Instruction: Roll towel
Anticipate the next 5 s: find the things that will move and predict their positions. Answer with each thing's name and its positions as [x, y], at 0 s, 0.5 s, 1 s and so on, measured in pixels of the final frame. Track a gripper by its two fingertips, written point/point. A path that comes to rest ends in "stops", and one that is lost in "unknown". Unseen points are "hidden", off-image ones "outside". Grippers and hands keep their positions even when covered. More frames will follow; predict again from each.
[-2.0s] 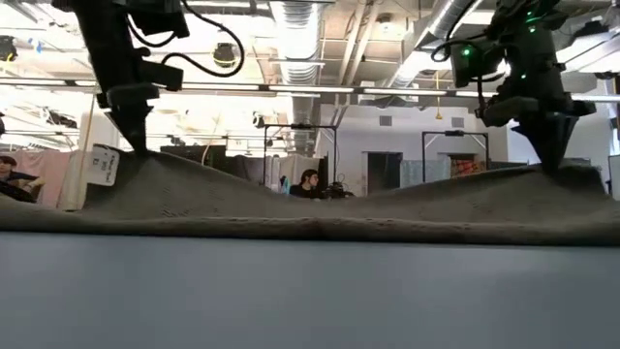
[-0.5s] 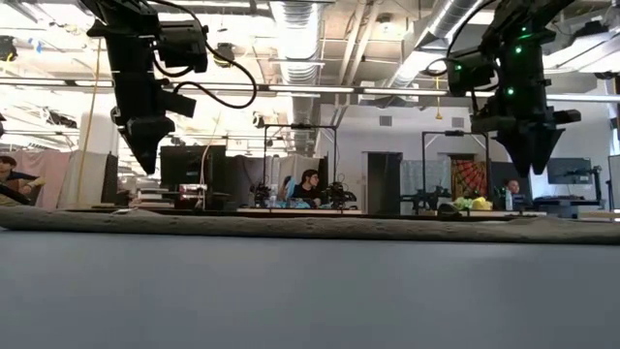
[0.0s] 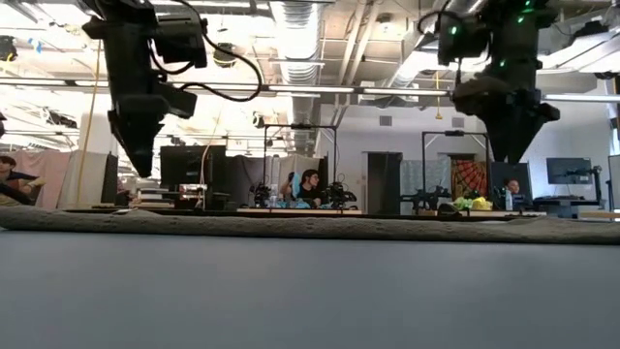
grey-brown towel: [315, 228] [315, 228] [315, 228] [355, 231] [378, 235] [385, 237] [402, 242] [419, 248] [429, 251] [438, 254] [449, 258]
left gripper: [143, 177]/[148, 175] [79, 216]/[87, 214] [93, 216]/[101, 214] [139, 194]/[146, 192] [171, 185]/[177, 182] [175, 212]/[181, 210] [188, 211]/[194, 209] [201, 211]/[208, 209] [207, 216]/[215, 214] [225, 217]/[233, 215] [254, 212]/[262, 209]
right gripper: [500, 163]/[513, 164] [518, 176]/[525, 175] [558, 233]/[572, 232] [573, 206]/[589, 206] [586, 184]/[595, 182] [556, 213]/[564, 212] [506, 197]/[514, 197] [457, 182]/[464, 182] [438, 207]/[449, 206] [437, 203]/[450, 203] [435, 162]/[445, 164]

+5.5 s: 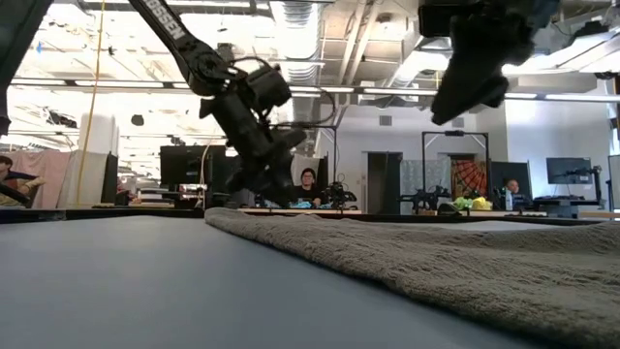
grey-brown towel: [460, 262] [463, 264] [465, 264] [465, 264] [465, 264] [464, 264] [457, 264] [450, 264] [444, 265] [437, 265] [436, 266]
left gripper: [282, 207]/[291, 204] [298, 222]/[310, 219] [258, 192]/[325, 195] [263, 193]/[272, 190] [230, 209]/[241, 206] [224, 217]/[239, 215] [209, 218]/[221, 216] [208, 195]/[219, 192] [211, 166]/[220, 162] [214, 138]/[222, 132] [229, 134]/[234, 131]
right gripper: [433, 121]/[440, 124] [544, 208]/[552, 207] [589, 238]/[601, 239] [556, 227]/[568, 230] [531, 221]/[541, 223] [533, 221]/[544, 223] [521, 223]/[531, 225] [508, 199]/[518, 201] [494, 169]/[504, 170] [480, 140]/[490, 140] [518, 105]/[533, 107]

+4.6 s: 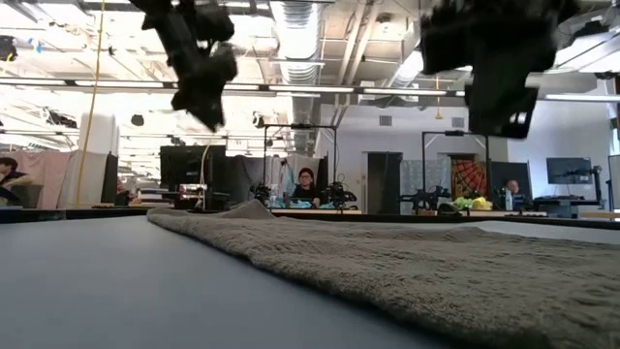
grey-brown towel: [436, 266] [436, 266] [428, 267] [383, 273] [310, 268] [281, 267] [281, 267] [281, 267] [281, 267] [281, 267] [288, 270]
left gripper: [214, 132]/[222, 126] [219, 153]/[226, 149] [179, 228]/[188, 223] [168, 221]/[179, 217] [172, 190]/[182, 185] [145, 140]/[183, 162] [95, 78]/[184, 143] [19, 147]/[34, 136] [127, 141]/[141, 129] [138, 221]/[153, 212] [50, 327]/[185, 292]
right gripper: [478, 134]/[487, 134] [527, 128]/[541, 130] [534, 218]/[545, 218] [414, 192]/[422, 193] [369, 167]/[375, 171] [396, 156]/[418, 159] [471, 155]/[519, 155] [608, 97]/[618, 87] [508, 85]/[519, 85] [491, 118]/[528, 115] [550, 167]/[610, 161]

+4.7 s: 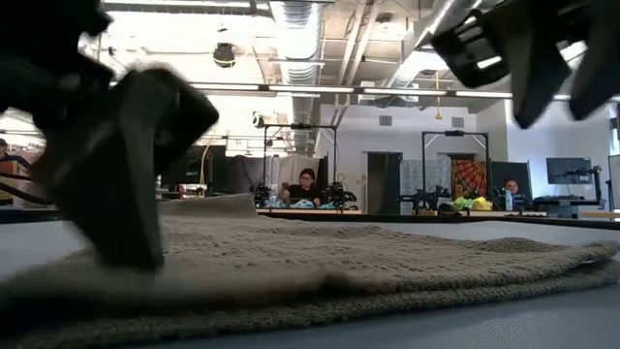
grey-brown towel: [281, 267] [293, 272] [301, 274] [304, 267] [301, 235] [304, 245] [321, 273] [325, 279] [325, 278] [322, 269] [314, 251]
left gripper: [143, 274]/[160, 268] [34, 345]/[192, 298] [75, 346]/[155, 292] [4, 301]/[37, 266] [0, 172]/[29, 152] [0, 206]/[29, 187] [0, 206]/[6, 171] [0, 180]/[0, 142] [0, 168]/[16, 128] [0, 206]/[18, 163] [0, 198]/[17, 172]
right gripper: [523, 128]/[578, 119] [570, 198]/[618, 196] [613, 269]/[618, 281] [616, 242]/[618, 260] [618, 173]/[618, 178] [618, 190]/[618, 195] [618, 190]/[618, 195] [612, 197]/[618, 202] [605, 199]/[618, 204] [607, 199]/[618, 204] [613, 178]/[618, 183]

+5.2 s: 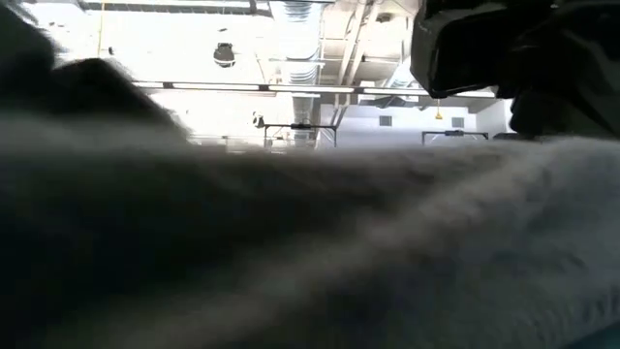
grey-brown towel: [310, 242] [276, 223] [255, 217] [241, 251] [247, 268] [247, 268] [249, 268] [286, 276] [288, 273] [295, 266] [295, 266]
left gripper: [0, 174]/[19, 160] [0, 58]/[0, 48] [0, 9]/[24, 6] [0, 6]/[15, 4] [0, 15]/[0, 10] outside [106, 113]/[135, 89] [27, 240]/[50, 233] [121, 231]/[145, 222] [120, 237]/[142, 234] [104, 237]/[129, 236]
right gripper: [615, 165]/[618, 170] [494, 153]/[508, 158] [493, 201]/[503, 207] [484, 248]/[494, 255] [479, 249]/[489, 256] [477, 249]/[487, 256] [477, 249]/[486, 256] [476, 249]/[485, 256] [502, 220]/[459, 228] [489, 164]/[457, 171] [470, 116]/[446, 109]

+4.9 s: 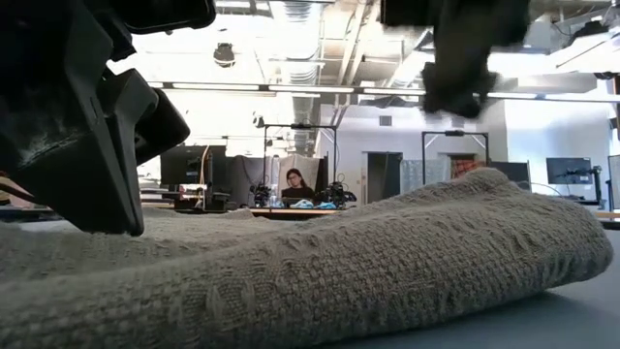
grey-brown towel: [295, 266] [295, 266] [295, 266] [289, 267] [271, 271] [299, 281] [281, 259] [263, 242] [262, 244] [256, 248] [251, 252]
left gripper: [114, 234]/[139, 234] [64, 250]/[91, 247] [50, 259]/[82, 254] [38, 202]/[78, 190] [0, 58]/[58, 29] [0, 231]/[17, 195] [0, 260]/[0, 233] [0, 202]/[0, 170] [0, 160]/[0, 121] [0, 151]/[0, 112] [0, 179]/[0, 144]
right gripper: [470, 116]/[446, 109] outside outside [484, 155]/[591, 151] [486, 247]/[547, 291] [568, 251]/[599, 277] [559, 232]/[573, 244] [536, 216]/[549, 224] [534, 215]/[547, 223] [519, 214]/[532, 222] [501, 213]/[513, 221]

